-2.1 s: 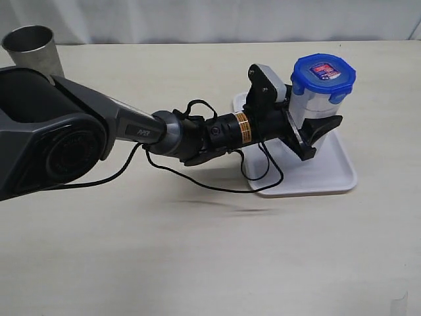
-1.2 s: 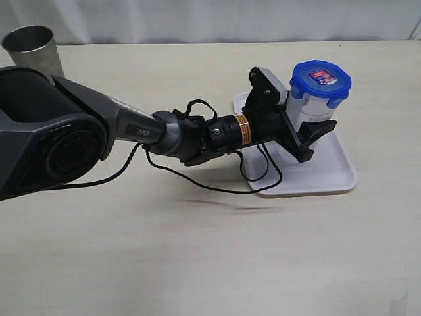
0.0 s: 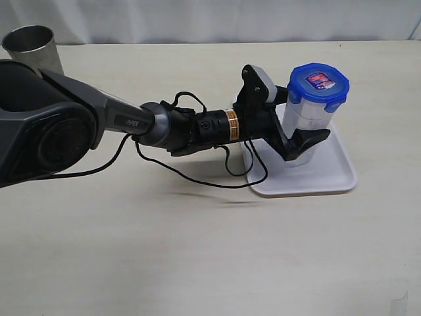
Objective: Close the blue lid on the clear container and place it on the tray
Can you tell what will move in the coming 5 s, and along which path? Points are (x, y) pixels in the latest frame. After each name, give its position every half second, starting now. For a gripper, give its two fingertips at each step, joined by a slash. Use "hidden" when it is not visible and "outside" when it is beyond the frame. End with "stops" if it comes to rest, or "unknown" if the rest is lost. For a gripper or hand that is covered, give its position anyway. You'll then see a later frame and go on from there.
robot's left gripper: (301, 97)/(332, 134) (294, 105)/(319, 143) (270, 110)/(283, 148) (237, 110)/(238, 144) (210, 35)/(215, 73) (94, 11)/(109, 54) (87, 8)/(103, 57) (89, 7)/(106, 57) outside/(95, 26) outside outside

